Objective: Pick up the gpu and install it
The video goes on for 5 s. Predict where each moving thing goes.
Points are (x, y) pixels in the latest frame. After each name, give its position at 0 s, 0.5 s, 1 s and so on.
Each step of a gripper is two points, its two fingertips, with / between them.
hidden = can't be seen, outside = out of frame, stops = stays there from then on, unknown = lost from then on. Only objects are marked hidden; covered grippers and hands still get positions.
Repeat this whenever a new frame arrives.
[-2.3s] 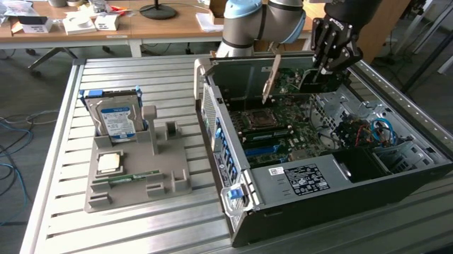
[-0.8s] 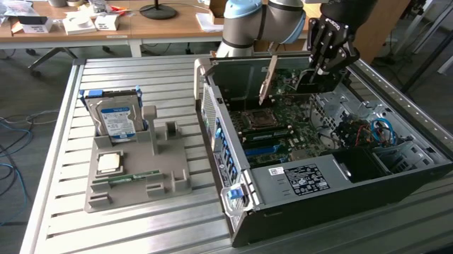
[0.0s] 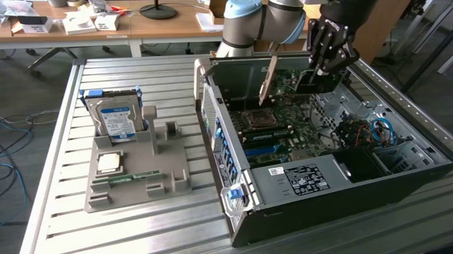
green graphics card with black fan: (301, 81) (300, 82) (300, 83) (299, 85) (299, 85) (299, 86) (299, 86) (299, 87) (298, 88) (297, 90) (296, 93)
gripper: (299, 89)/(302, 95) (298, 90)/(302, 96) (298, 91)/(301, 96) (297, 92)/(301, 98) (297, 92)/(300, 98) (297, 93)/(300, 98) (297, 93)/(300, 99) (296, 94)/(299, 100) (296, 95)/(299, 101) (295, 97)/(298, 103) (293, 99)/(296, 105)

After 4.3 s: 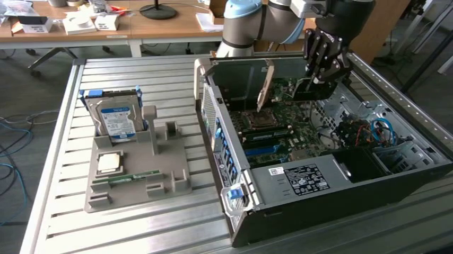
green graphics card with black fan: (298, 89) (296, 92) (295, 95) (294, 98) (293, 99) (290, 100) (287, 101) (287, 104) (287, 107) (287, 111) (288, 114)
gripper: (295, 96)/(298, 102) (294, 98)/(297, 104) (292, 101)/(295, 107) (290, 104)/(293, 110) (289, 106)/(292, 112) (287, 107)/(290, 112) (284, 108)/(286, 114) (283, 111)/(286, 117) (283, 114)/(285, 120) (283, 118)/(286, 124) (284, 121)/(287, 127)

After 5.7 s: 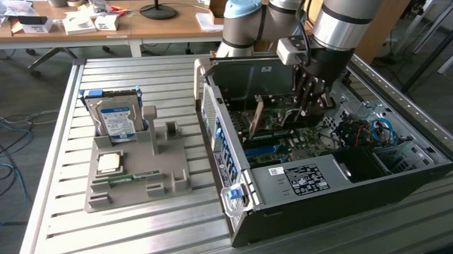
green graphics card with black fan: (287, 119) (286, 121) (284, 122) (281, 123) (279, 125) (277, 126) (276, 128) (274, 130) (274, 131) stops
gripper: (282, 125)/(285, 131) (281, 128)/(284, 134) (280, 129)/(283, 135) (276, 129)/(279, 135) (274, 130)/(277, 136) (273, 132)/(275, 138) (270, 136)/(273, 142) (269, 136)/(271, 142) stops

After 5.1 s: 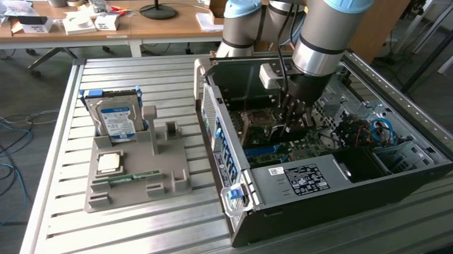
green graphics card with black fan: (273, 134) (271, 135) (269, 135) (267, 135) (265, 136) (264, 137) stops
gripper: (267, 139)/(270, 145) (266, 140)/(268, 146) (263, 140)/(265, 146) (262, 140)/(264, 146) (260, 141)/(262, 147) (258, 142)/(261, 148) stops

